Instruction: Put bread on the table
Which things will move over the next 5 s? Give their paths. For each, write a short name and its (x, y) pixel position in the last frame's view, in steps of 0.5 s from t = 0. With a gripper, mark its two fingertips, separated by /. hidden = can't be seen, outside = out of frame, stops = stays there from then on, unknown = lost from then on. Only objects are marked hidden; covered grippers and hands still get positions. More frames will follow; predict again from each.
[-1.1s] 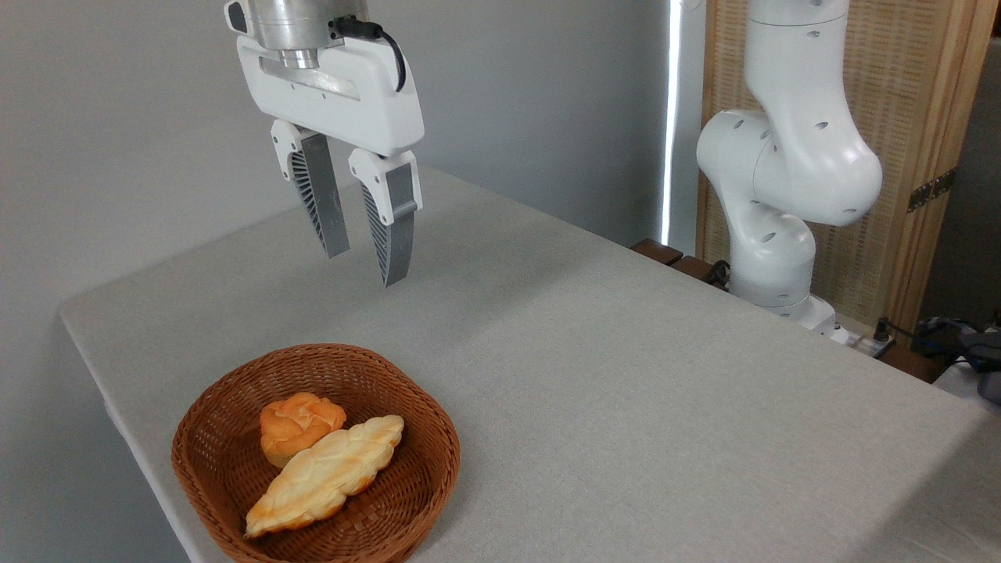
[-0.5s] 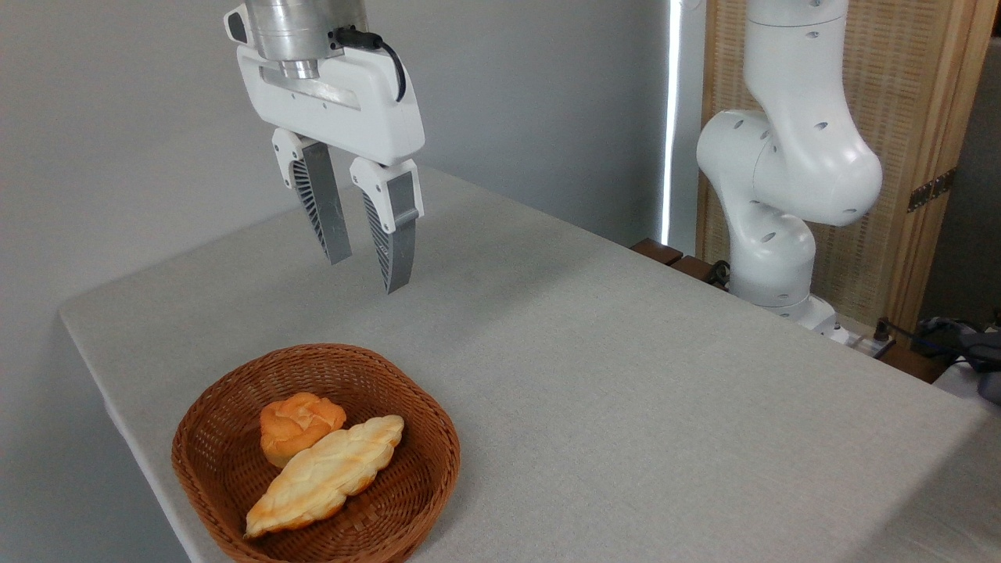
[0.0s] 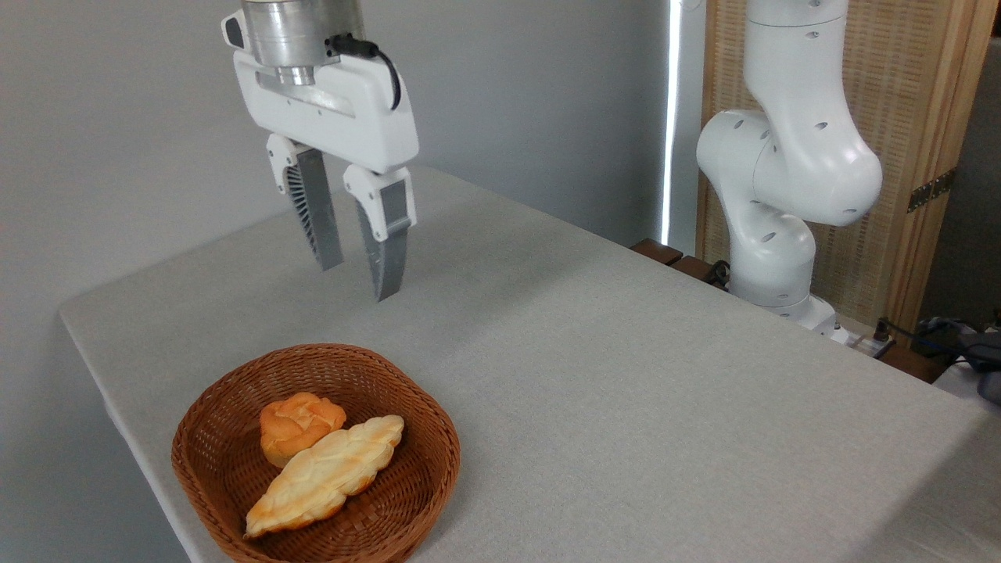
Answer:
round orange bread roll: (300, 430) (300, 430) (300, 430) (300, 425) (299, 419) (299, 416) (298, 414) (292, 394) (368, 334) (444, 309) (462, 322)
robot gripper: (332, 266)/(388, 297) (274, 313)/(316, 355) (286, 358)/(302, 407) (290, 377)/(302, 419) (295, 397)/(302, 432) (298, 413)/(302, 436) (297, 417)/(300, 429) (294, 396)/(296, 406) (370, 334)/(376, 344) (445, 310)/(452, 320) (444, 299)/(457, 315)

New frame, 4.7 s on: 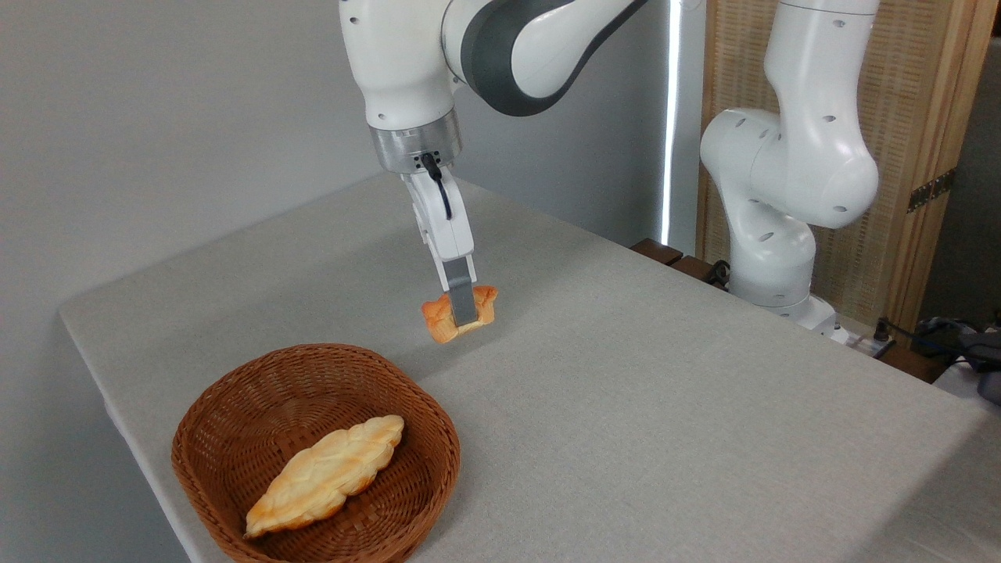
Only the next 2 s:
round orange bread roll: (460, 311) (463, 330) (467, 349) (471, 368) (471, 368)
robot gripper: (460, 313)/(466, 324) (433, 290)/(450, 310) (407, 268)/(435, 296) (380, 246)/(419, 281) (344, 244)/(393, 277)

